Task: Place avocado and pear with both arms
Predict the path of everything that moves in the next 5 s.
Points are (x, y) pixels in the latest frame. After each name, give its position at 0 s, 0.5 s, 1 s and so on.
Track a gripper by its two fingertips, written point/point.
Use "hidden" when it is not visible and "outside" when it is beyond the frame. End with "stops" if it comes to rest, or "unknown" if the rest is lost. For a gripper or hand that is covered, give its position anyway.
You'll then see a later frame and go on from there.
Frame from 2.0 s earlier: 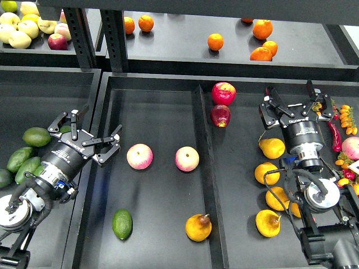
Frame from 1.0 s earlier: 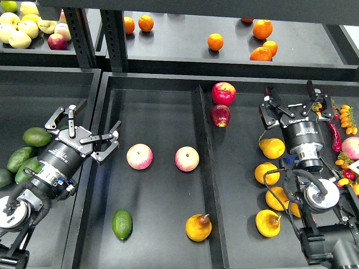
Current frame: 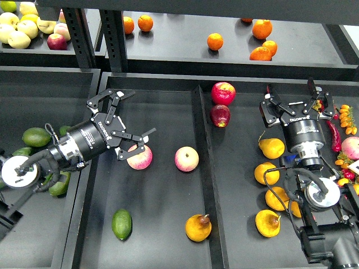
green avocado: (122, 224) (122, 224) (122, 224) (122, 224) (122, 224) (122, 224) (125, 224) (128, 223) (130, 223) (133, 221) (135, 211)
robot's left gripper: (142, 107)/(152, 144) (145, 170)/(126, 199) (138, 195)/(111, 211) (128, 206)/(100, 217) (130, 215)/(102, 226) (134, 218)/(107, 228) (139, 221)/(113, 232) (135, 223)/(114, 232) (132, 225)/(117, 231) (135, 223)/(125, 228) (139, 216)/(128, 222)
robot's right gripper: (310, 86)/(273, 91) (324, 87)/(287, 89) (334, 88)/(296, 89) (334, 89)/(296, 89) (334, 89)/(296, 89) (334, 89)/(297, 89) (335, 89)/(297, 89) (335, 89)/(297, 89) (337, 88)/(298, 89) (339, 89)/(301, 89) (340, 89)/(302, 89)

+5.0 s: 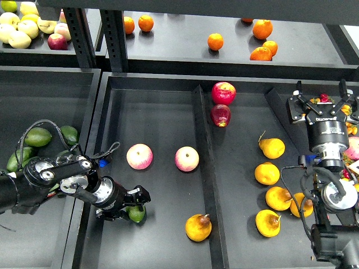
green avocado: (135, 211) (94, 197) (52, 183) (33, 187) (35, 188) (40, 196) (43, 201) stops
robot's left gripper: (139, 216)/(128, 221) (115, 187)/(104, 193) (52, 168)/(41, 176) (37, 187)/(24, 197) (40, 184)/(18, 202) (51, 172)/(28, 194) (87, 141)/(83, 170) (99, 83)/(120, 111) (39, 74)/(75, 94) (48, 83)/(84, 102) (51, 84)/(86, 103)
robot's right gripper: (340, 89)/(302, 89) (341, 88)/(302, 88) (341, 88)/(302, 88) (341, 90)/(302, 89) (341, 91)/(303, 91) (341, 91)/(303, 90) (342, 90)/(303, 90) (342, 89)/(303, 89) (342, 85)/(302, 85) (296, 83)/(261, 99) (273, 129)/(264, 162)

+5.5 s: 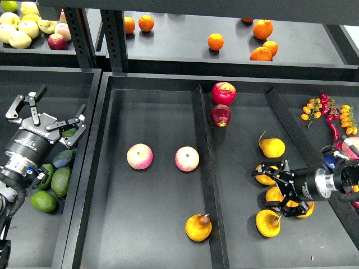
yellow pear with brown neck: (199, 228) (199, 228) (199, 228) (199, 228) (199, 228) (199, 228) (196, 226) (194, 224) (205, 202) (225, 183) (245, 182)
robot's right gripper: (259, 162)/(268, 192) (246, 180)/(260, 206) (220, 187)/(235, 213) (204, 195)/(218, 221) (199, 198)/(213, 224) (201, 204)/(213, 226) (197, 208)/(207, 226) (200, 213)/(202, 219) (203, 189)/(204, 193) (228, 170)/(229, 175) (259, 182)/(260, 187)

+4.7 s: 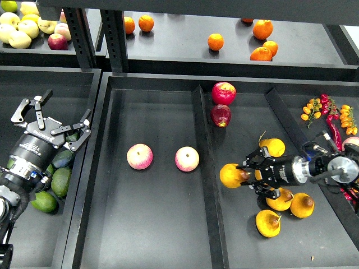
yellow pear with brown neck: (233, 175) (248, 185) (256, 194) (260, 199) stops
robot's right gripper: (250, 169)/(251, 174) (260, 188)/(262, 193) (268, 190)/(270, 196) (271, 189)/(274, 202) (274, 184)/(279, 207) (276, 161)/(276, 189) (254, 110)/(231, 131) (290, 75)/(254, 86) (292, 91)/(256, 102) (292, 105)/(256, 116) unknown

